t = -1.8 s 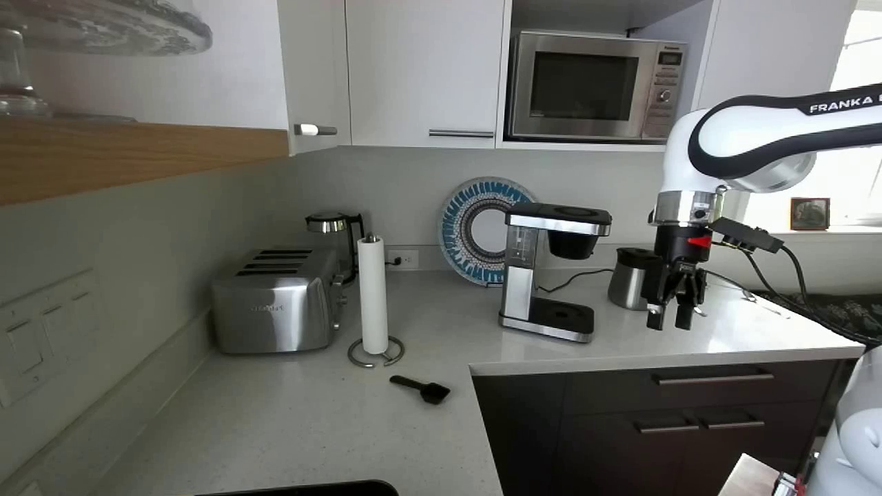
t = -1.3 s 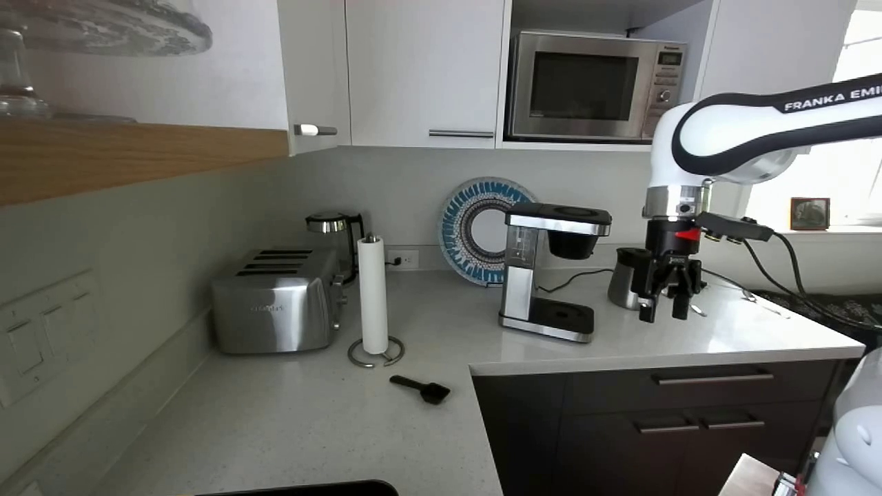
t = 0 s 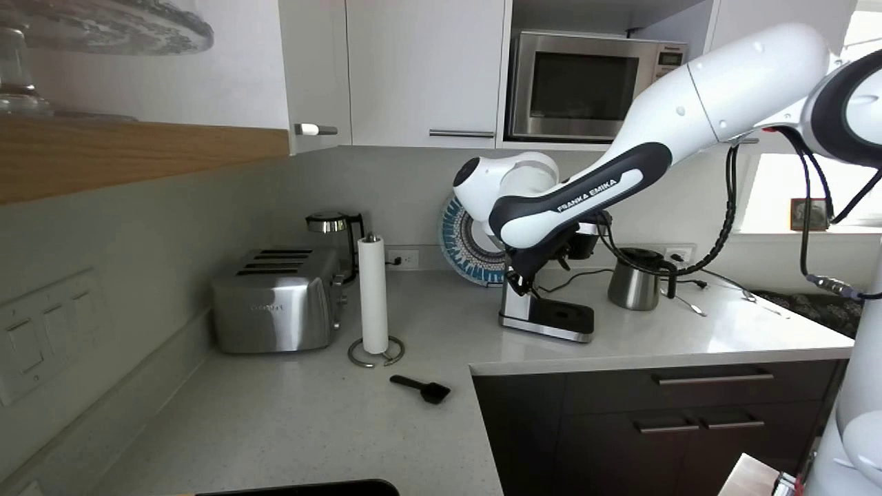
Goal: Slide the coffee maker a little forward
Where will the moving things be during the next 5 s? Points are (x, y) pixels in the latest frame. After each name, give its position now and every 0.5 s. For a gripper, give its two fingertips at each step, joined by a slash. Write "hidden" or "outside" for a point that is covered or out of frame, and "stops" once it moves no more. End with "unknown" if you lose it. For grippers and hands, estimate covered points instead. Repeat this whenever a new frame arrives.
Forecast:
gripper: (566, 268)/(539, 295) (564, 267)/(537, 293) (565, 263)/(541, 292) (546, 268)/(533, 296) (520, 286)/(516, 295) (495, 289)/(495, 289) (492, 291)/(492, 291) (496, 300)/(496, 301) (498, 304)/(498, 304) (498, 305)/(498, 305) (496, 318)/(496, 318)

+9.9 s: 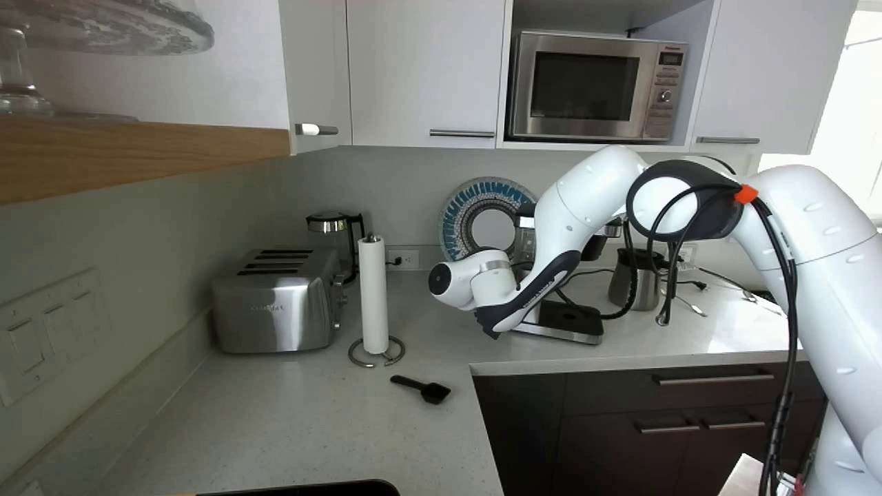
black and silver coffee maker: (561, 274) (561, 274) (561, 274) (561, 274) (562, 274) (565, 274) (569, 276) (574, 277) (580, 278) (585, 279) (590, 280)
gripper: (505, 310)/(505, 310) (504, 305)/(504, 306) (504, 298)/(503, 298) (508, 306)/(507, 306) (508, 306)/(508, 306) (511, 307)/(511, 307) (514, 311)/(514, 311) (518, 316)/(518, 316) (531, 322)/(531, 322) (546, 320)/(545, 320) (537, 309)/(537, 309)

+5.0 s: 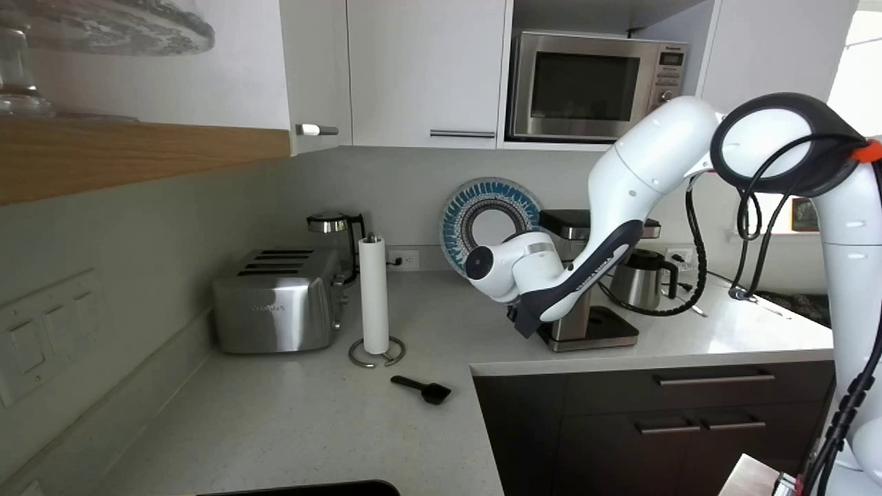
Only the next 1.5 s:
gripper: (537, 309)/(537, 309) (511, 311)/(511, 311) (510, 341)/(510, 341) (558, 318)/(545, 327)

